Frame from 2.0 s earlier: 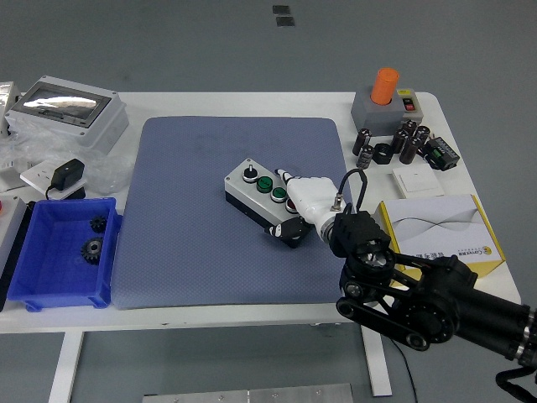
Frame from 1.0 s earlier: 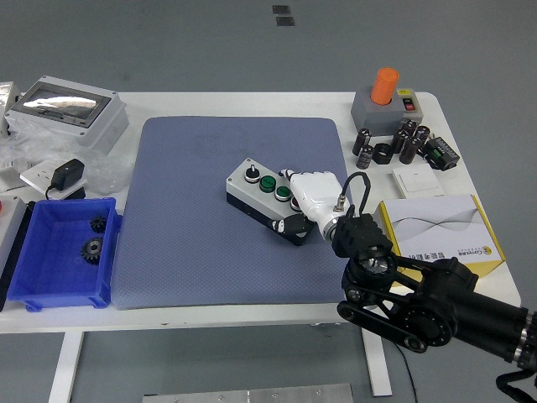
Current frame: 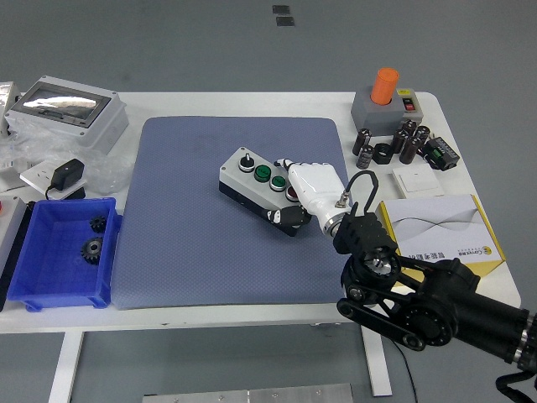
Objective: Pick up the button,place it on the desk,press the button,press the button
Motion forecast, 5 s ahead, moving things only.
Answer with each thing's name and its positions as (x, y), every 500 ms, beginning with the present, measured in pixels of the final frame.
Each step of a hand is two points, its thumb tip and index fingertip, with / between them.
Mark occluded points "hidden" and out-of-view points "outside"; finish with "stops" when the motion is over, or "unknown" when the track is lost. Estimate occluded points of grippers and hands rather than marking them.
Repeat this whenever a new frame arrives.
grey push-button control box: (264, 191) (243, 187) (230, 216) (233, 225) (235, 226) (234, 228) (236, 229) (239, 229) (248, 225) (247, 226) (242, 231)
white robot hand: (263, 214)/(275, 164) (246, 211)/(250, 158) (241, 241)/(228, 186) (244, 247)/(231, 196) (245, 248)/(231, 198) (244, 249)/(231, 200) (246, 249)/(233, 200) (251, 245)/(237, 198) (268, 231)/(247, 185) (272, 240)/(246, 194) (270, 239)/(243, 189)

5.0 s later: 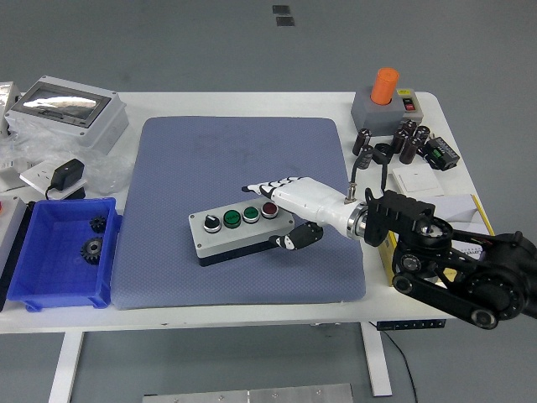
white robot hand: (270, 239)/(243, 189) (264, 243)/(240, 190) (268, 252)/(251, 194) (271, 260)/(258, 201) (290, 232)/(283, 169) (313, 235)/(304, 183) (304, 226)/(288, 208) (295, 229)/(279, 219) (291, 202)/(272, 190) (333, 148)/(325, 128) (414, 131)/(408, 94)

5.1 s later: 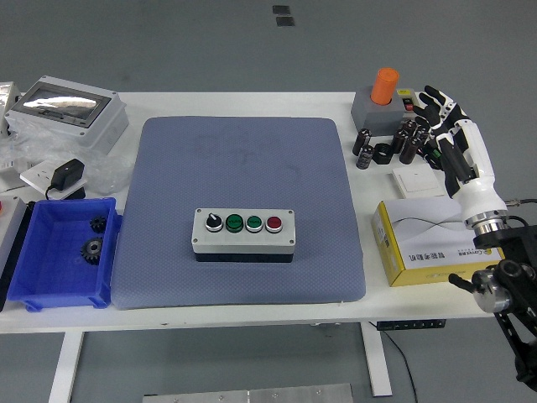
white robot hand: (431, 130)/(425, 88) (424, 145)/(420, 109) (421, 141)/(412, 107) (402, 133)/(388, 100) (362, 126)/(351, 98) (350, 120)/(338, 88) (371, 121)/(364, 86) (382, 121)/(383, 85) (373, 115)/(378, 84) (355, 121)/(369, 86) (354, 146)/(384, 92)

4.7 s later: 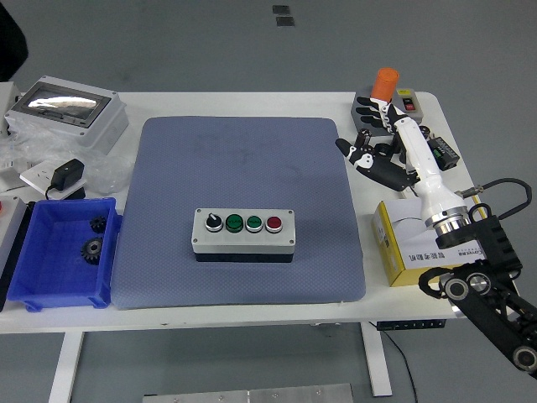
grey push-button control box: (244, 235) (244, 235) (253, 213) (261, 198) (265, 194) stops
white robot hand: (338, 141)/(357, 100) (365, 149)/(401, 87) (369, 150)/(413, 93) (373, 154)/(421, 99) (338, 168)/(381, 111) (282, 187)/(315, 130) (257, 204)/(283, 147) (261, 206)/(284, 150) (264, 200)/(287, 146) (257, 201)/(279, 147) (257, 213)/(277, 161)
human hand on the left: outside (127, 33)/(136, 56) (214, 132)/(212, 164) (257, 162)/(241, 194) (172, 70)/(162, 92) (123, 10)/(119, 23) outside outside outside outside outside
human hand on the right: outside outside outside (254, 10)/(257, 16) (238, 17)/(242, 22) outside outside outside outside outside outside

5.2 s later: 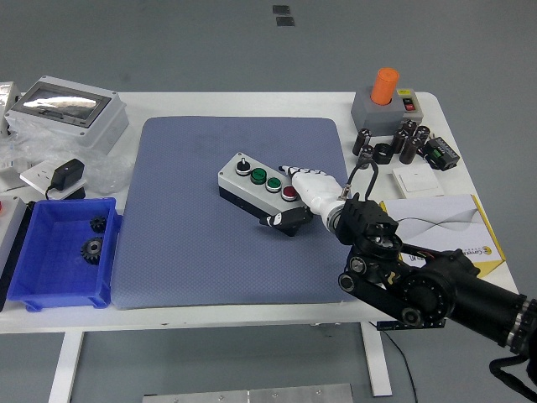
grey push-button control box: (266, 193) (267, 192) (265, 188) (251, 189) (222, 232) (230, 234) (236, 233) stops
white robot hand: (261, 221)/(279, 169) (267, 217)/(283, 163) (272, 215)/(281, 162) (262, 215)/(268, 164) (241, 258)/(231, 203) (249, 257)/(240, 206) (253, 257)/(245, 206) (255, 260)/(248, 209) (255, 260)/(247, 207) (260, 254)/(248, 194) (280, 230)/(267, 163)

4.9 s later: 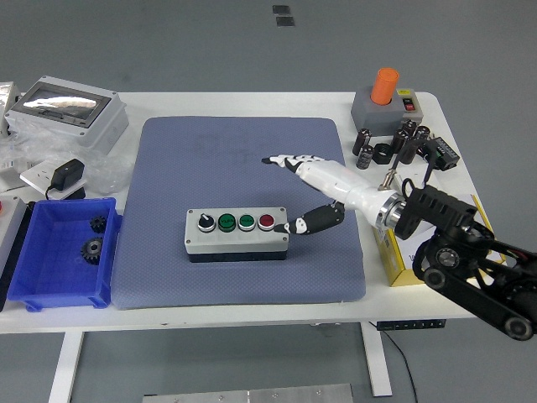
white robot hand: (275, 228)/(263, 160) (301, 235)/(284, 175) (282, 230)/(263, 219) (280, 224)/(263, 211) (289, 193)/(272, 175) (351, 150)/(354, 115) (397, 138)/(412, 98) (416, 136)/(434, 103) (418, 139)/(436, 109) (401, 147)/(418, 117) (397, 145)/(409, 122)

